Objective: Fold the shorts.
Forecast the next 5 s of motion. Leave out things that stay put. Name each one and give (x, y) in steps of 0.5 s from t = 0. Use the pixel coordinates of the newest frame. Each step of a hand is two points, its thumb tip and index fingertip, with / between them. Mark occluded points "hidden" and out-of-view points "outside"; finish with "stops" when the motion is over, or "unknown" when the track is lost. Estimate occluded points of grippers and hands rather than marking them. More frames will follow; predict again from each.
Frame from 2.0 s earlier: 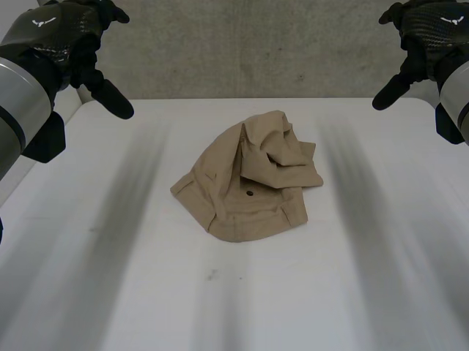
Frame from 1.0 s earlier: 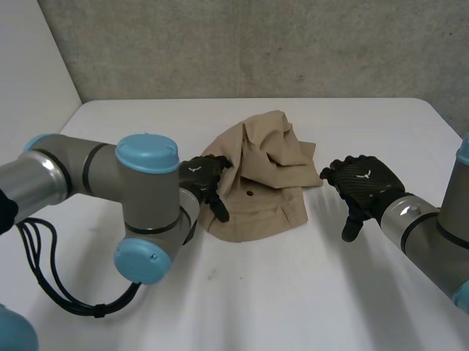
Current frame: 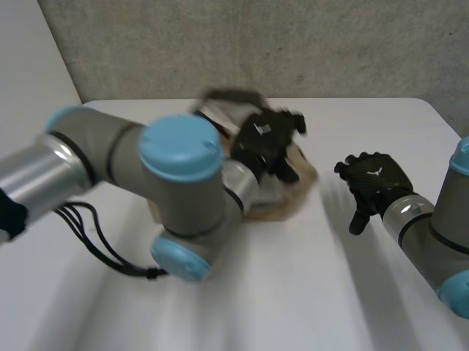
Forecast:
khaki shorts: (236, 165) (238, 181) (242, 181) (248, 176) (242, 165) (253, 195) (249, 206) (248, 206) (247, 173) (236, 115) (226, 117)
left robot hand: (295, 179)/(303, 130) (215, 167)/(223, 99) (185, 189)/(192, 135) (167, 220)/(174, 187) (145, 140)/(146, 121) (143, 209)/(150, 184) (142, 218)/(152, 161) (148, 228)/(156, 185) (151, 168)/(153, 150) (142, 96)/(144, 80) (135, 130)/(139, 108)
right robot hand: (355, 232)/(336, 170) (351, 215)/(325, 150) (335, 192)/(317, 147) (316, 167)/(310, 148) (354, 145)/(355, 131) (388, 246)/(364, 214) (363, 210)/(330, 149) (314, 201)/(288, 156) (308, 141)/(292, 115) (311, 74)/(295, 42) (319, 111)/(302, 80)

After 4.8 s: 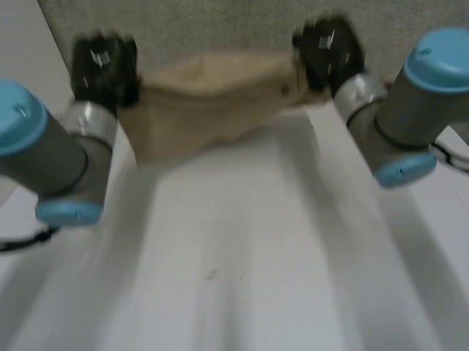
khaki shorts: (224, 99) (229, 144) (235, 189) (240, 234) (242, 220) (243, 210) (223, 64) (229, 135) (235, 189) (236, 188) (236, 186)
left robot hand: (133, 99)/(136, 82) (137, 176)/(144, 146) (140, 254)/(153, 211) (144, 331)/(162, 276) (147, 251)/(160, 213) (156, 182)/(165, 159) outside (161, 229)/(175, 189) (160, 251)/(173, 217) (160, 266)/(172, 231) (157, 253)/(172, 223)
right robot hand: (314, 87)/(298, 55) (325, 148)/(309, 119) (336, 209)/(319, 183) (347, 270)/(330, 247) (354, 214)/(338, 191) (348, 168)/(332, 146) outside (322, 237)/(300, 209) (323, 234)/(310, 211) (323, 233)/(315, 215) (320, 233)/(314, 216)

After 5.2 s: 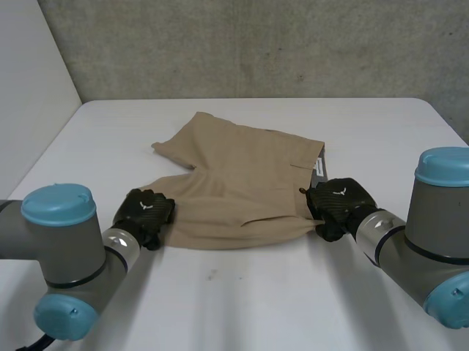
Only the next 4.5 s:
khaki shorts: (237, 185) (239, 186) (251, 196) (261, 182) (267, 175) (265, 184) (270, 184) (281, 195) (266, 200) (266, 200)
left robot hand: (156, 245)/(171, 220) (153, 241)/(166, 220) (141, 236)/(153, 213) (184, 170)/(193, 147) (207, 138)/(215, 104) (191, 182)/(201, 114) (187, 222)/(196, 152) (186, 211)/(195, 139) (199, 168)/(204, 96) (247, 211)/(258, 154)
right robot hand: (320, 232)/(314, 216) (326, 236)/(316, 219) (355, 252)/(330, 225) (346, 196)/(328, 169) (344, 173)/(331, 139) (355, 215)/(341, 166) (351, 207)/(345, 184) (329, 164)/(308, 132) (261, 191)/(231, 129) (299, 213)/(280, 162)

